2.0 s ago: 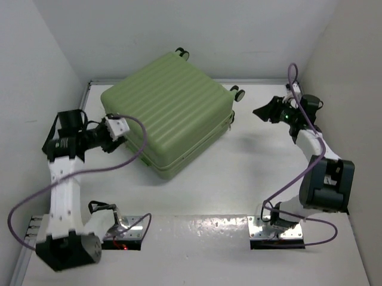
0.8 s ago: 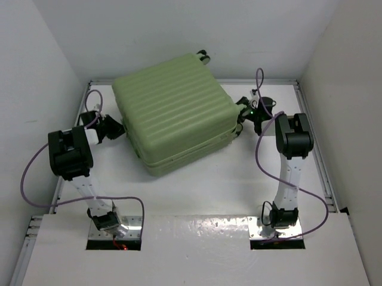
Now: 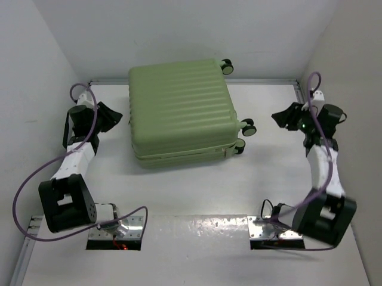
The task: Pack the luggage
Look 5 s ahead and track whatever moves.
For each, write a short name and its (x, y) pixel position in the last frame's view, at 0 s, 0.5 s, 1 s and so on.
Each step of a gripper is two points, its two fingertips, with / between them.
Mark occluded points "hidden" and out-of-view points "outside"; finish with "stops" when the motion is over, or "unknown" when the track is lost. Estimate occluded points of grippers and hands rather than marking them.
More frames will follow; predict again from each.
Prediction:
green wheeled suitcase: (184, 114) (184, 114) (184, 114) (183, 112) (174, 104) (168, 101) stops
robot's left gripper: (115, 118)/(121, 114) (127, 131)/(132, 128) (132, 127)/(134, 126) (132, 125)/(133, 124) (124, 122)/(126, 121) (122, 122)/(123, 121) stops
robot's right gripper: (273, 115)/(279, 115) (255, 156)/(263, 153) (235, 162)/(239, 159) (229, 152)/(233, 149) (219, 136)/(224, 134) (220, 129)/(227, 124) (215, 136)/(224, 131) (208, 133)/(218, 127) (217, 124)/(218, 124) (220, 124)/(220, 124) (227, 121)/(227, 121)

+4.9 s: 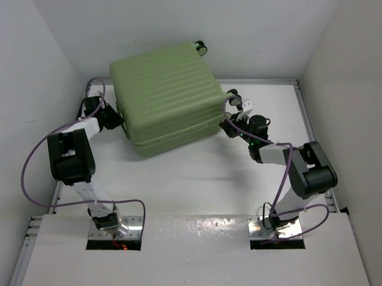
green wheeled suitcase: (167, 99) (167, 97) (167, 97) (167, 97) (167, 97) (166, 96) (165, 95) (163, 92) (162, 92) (163, 93) (159, 100)
robot's left gripper: (120, 121)/(122, 120) (119, 117)/(120, 116) (118, 116)/(119, 115) (118, 116)/(119, 115) (118, 116)/(120, 115) (118, 116)/(119, 115) (116, 111)/(117, 111) (114, 107)/(116, 106) (112, 105)/(119, 101) (108, 111)/(118, 104) (94, 122)/(100, 111)
robot's right gripper: (224, 122)/(224, 122) (234, 117)/(234, 117) (223, 128)/(229, 125) (221, 123)/(228, 118) (218, 123)/(221, 121) (220, 122)/(220, 122) (223, 114)/(223, 114) (217, 100)/(217, 100) (210, 86)/(211, 86) (219, 104)/(220, 105) (211, 129)/(211, 130)

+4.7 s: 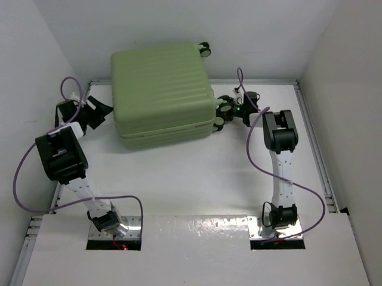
green wheeled suitcase: (163, 96) (156, 103) (153, 105) (154, 99) (156, 96) stops
robot's left gripper: (104, 117)/(112, 108) (87, 145)/(92, 132) (114, 163)/(117, 155) (103, 127)/(108, 117) (108, 133)/(115, 123) (134, 148)/(143, 140) (123, 144)/(133, 137) (119, 144)/(130, 138) (118, 144)/(129, 138) (111, 129)/(124, 126) (112, 127)/(126, 127)
robot's right gripper: (211, 114)/(212, 115) (209, 158)/(210, 159) (228, 141)/(229, 141) (242, 72)/(244, 73) (218, 89)/(219, 90) (211, 127)/(212, 128) (227, 128)/(235, 125) (203, 129)/(207, 125) (195, 120)/(198, 117) (196, 120)/(196, 120) (209, 112)/(209, 112)

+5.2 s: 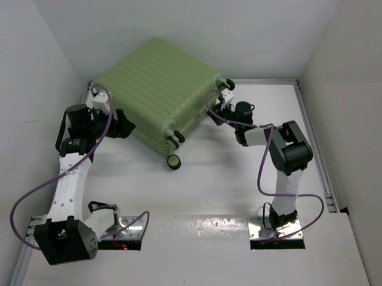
green wheeled suitcase: (157, 96) (157, 96) (157, 96) (157, 96) (157, 96) (156, 97) (153, 99) (151, 96) (150, 95) (149, 96) (148, 97)
robot's left gripper: (120, 121)/(134, 124) (177, 113)/(181, 118) (176, 119)/(186, 137) (181, 123)/(179, 144) (180, 136)/(171, 153) (168, 136)/(161, 150) (157, 140)/(150, 153) (143, 134)/(136, 147) (146, 132)/(142, 145) (132, 93)/(144, 115) (58, 75)/(75, 71)
robot's right gripper: (210, 111)/(210, 111) (209, 110)/(209, 110) (208, 110)/(208, 110) (208, 110)/(208, 110) (208, 110)/(208, 110) (206, 112)/(206, 112) (214, 114)/(214, 114) (217, 107)/(217, 107) (210, 92)/(210, 92) (202, 93)/(202, 93) (199, 98)/(199, 98)

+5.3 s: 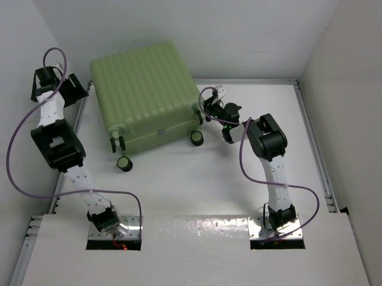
green wheeled suitcase: (146, 98) (155, 101) (163, 105) (162, 108) (156, 109) (152, 110) (150, 110) (149, 110) (149, 111) stops
robot's left gripper: (75, 100)/(87, 94) (101, 76)/(113, 76) (116, 87)/(131, 92) (143, 89)/(162, 103) (153, 137)/(171, 144) (154, 146)/(173, 156) (152, 155)/(162, 160) (150, 154)/(158, 161) (139, 156)/(143, 168) (134, 157)/(135, 171) (141, 158)/(145, 171)
robot's right gripper: (196, 102)/(196, 102) (197, 114)/(197, 114) (204, 135)/(204, 135) (200, 138)/(200, 138) (193, 144)/(193, 144) (184, 145)/(184, 145) (182, 146)/(182, 146) (186, 139)/(186, 139) (199, 129)/(199, 129) (209, 125)/(209, 125) (217, 119)/(217, 119)

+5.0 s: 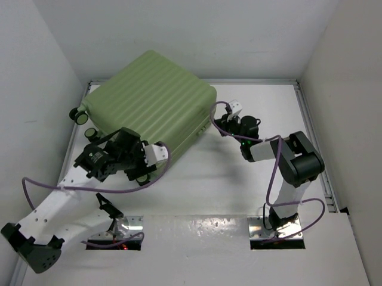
green wheeled suitcase: (150, 114) (151, 112) (152, 104) (153, 103) (153, 103) (156, 104) (172, 108) (193, 112) (192, 112) (187, 109) (183, 107)
robot's left gripper: (140, 158)/(144, 171) (139, 156)/(144, 168) (137, 143)/(142, 154) (122, 91)/(143, 104) (72, 45)/(90, 42) (100, 72)/(113, 70) (140, 63)/(144, 66) (158, 68)/(163, 72) (97, 67)/(117, 71) (128, 125)/(142, 137) (140, 143)/(151, 161)
robot's right gripper: (216, 120)/(216, 120) (223, 108)/(223, 108) (219, 98)/(219, 98) (219, 99)/(219, 99) (219, 102)/(219, 102) (219, 108)/(219, 108) (230, 121)/(230, 121) (245, 137)/(245, 137) (225, 154)/(227, 152) (170, 169)/(173, 162) (191, 146)/(200, 135)

